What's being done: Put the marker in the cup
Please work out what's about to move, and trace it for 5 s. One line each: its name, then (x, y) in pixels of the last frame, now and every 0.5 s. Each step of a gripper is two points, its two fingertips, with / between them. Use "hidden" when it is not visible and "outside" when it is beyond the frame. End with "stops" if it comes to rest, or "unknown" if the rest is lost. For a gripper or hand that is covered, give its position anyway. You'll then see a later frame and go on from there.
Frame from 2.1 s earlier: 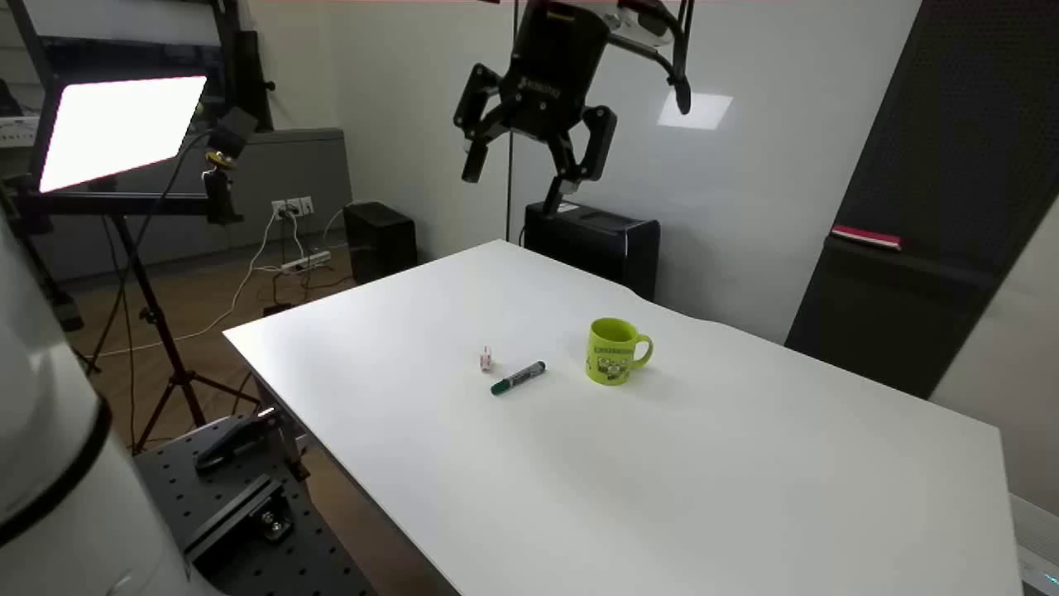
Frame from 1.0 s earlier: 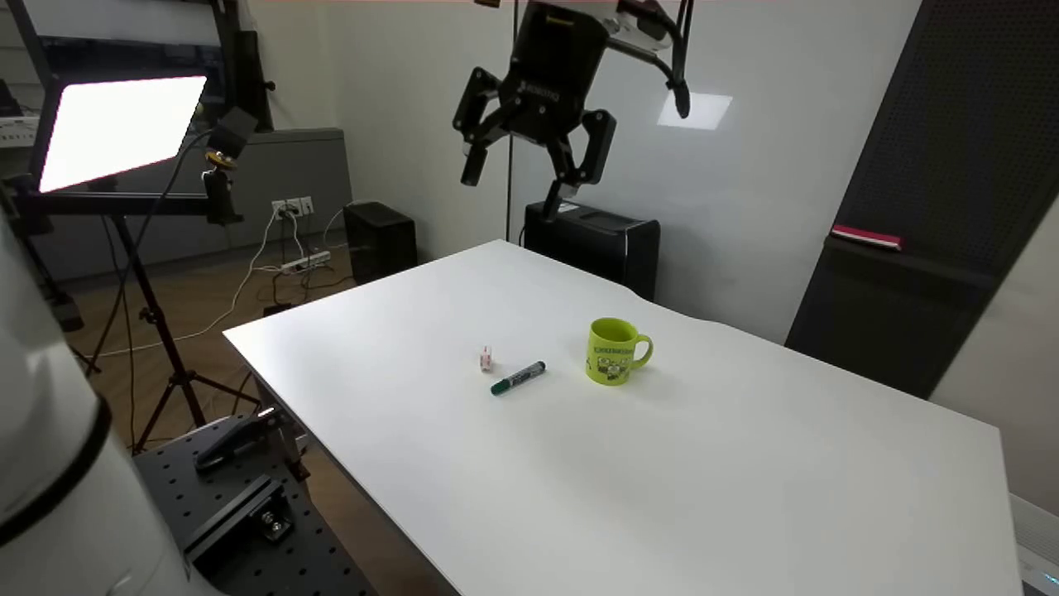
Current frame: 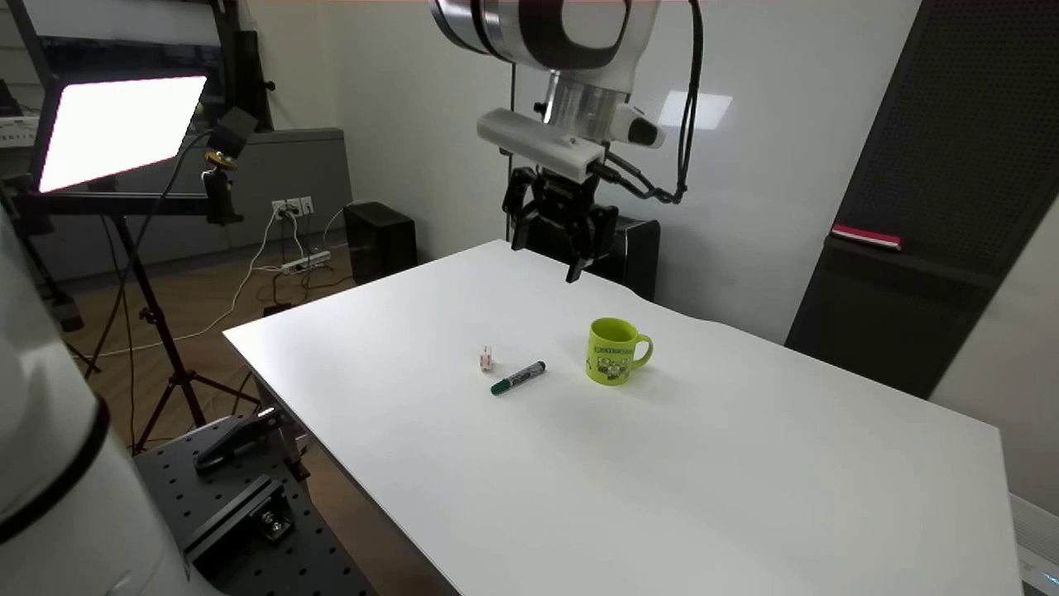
gripper: (571, 279)/(521, 250) (589, 295)/(544, 268) (600, 299)/(555, 275) (600, 298)/(555, 274) (592, 298)/(548, 274) (537, 300)/(496, 278) (558, 336)/(519, 313) (556, 362)/(520, 338) (541, 366)/(507, 343) (536, 363)/(506, 340) (544, 366)/(514, 344)

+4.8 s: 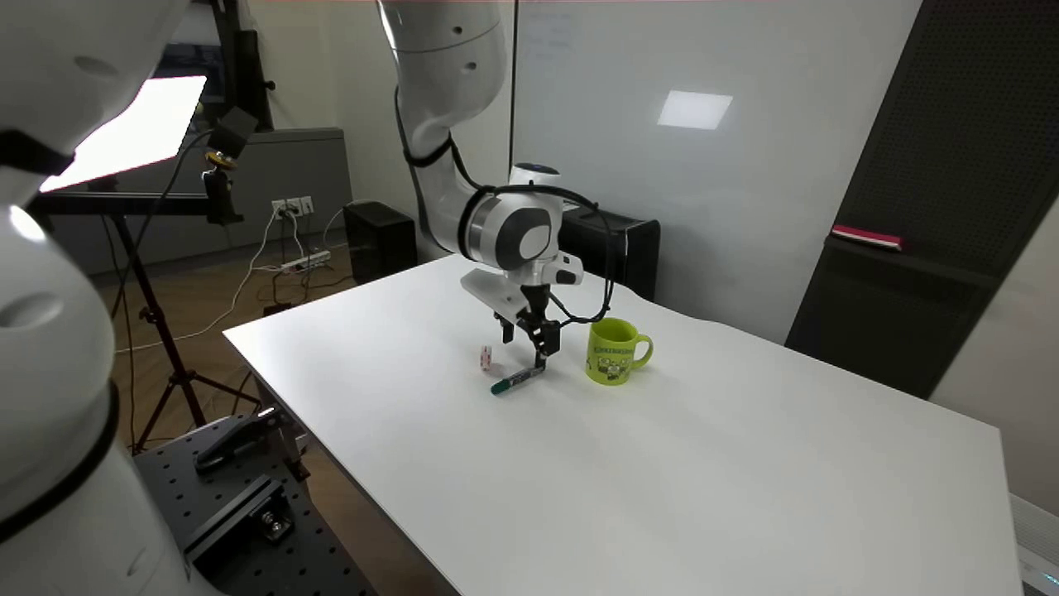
green-capped marker: (518, 377) (518, 377) (518, 378) (517, 379) (515, 373) (518, 352) (529, 333) (552, 317) (574, 304) (597, 291) (614, 297)
gripper: (539, 364)/(509, 342) (548, 371)/(518, 349) (548, 381)/(520, 360) (539, 378)/(526, 368) (533, 374)/(526, 369) (535, 356)/(527, 351) (546, 329)/(539, 324) (573, 314)/(565, 310) (596, 298)/(588, 294) (616, 284)/(608, 280) (647, 279)/(638, 275)

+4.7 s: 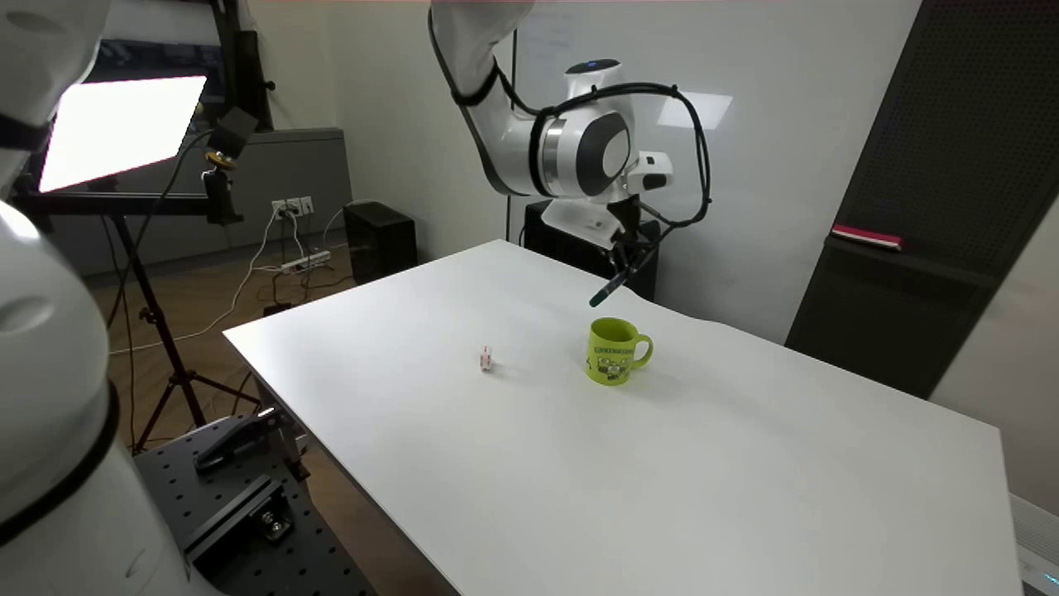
green-capped marker: (611, 286) (617, 306) (612, 314) (603, 311) (608, 313) (618, 318) (624, 320) (625, 322) stops
gripper: (632, 278)/(623, 274) (645, 291)/(636, 287) (633, 305)/(624, 301) (623, 299)/(615, 296) (627, 305)/(618, 301) (640, 311)/(632, 307) (648, 310)/(639, 306) (648, 312)/(640, 308) (655, 312)/(636, 302) (661, 312)/(627, 295) (653, 309)/(619, 293)

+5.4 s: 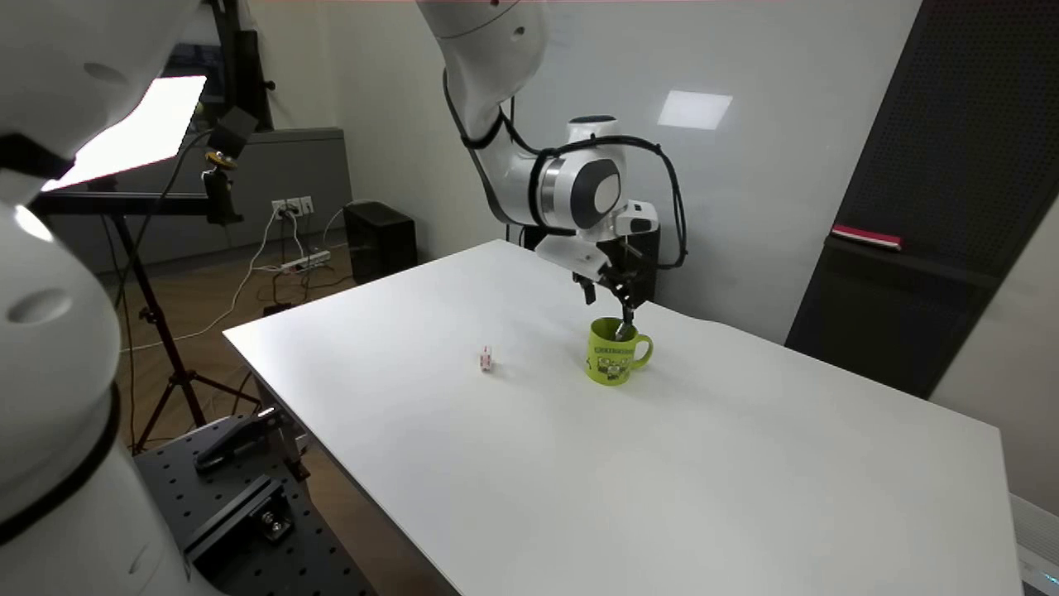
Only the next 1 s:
gripper: (628, 319)/(593, 303) (603, 309)/(567, 293) (570, 310)/(532, 294)

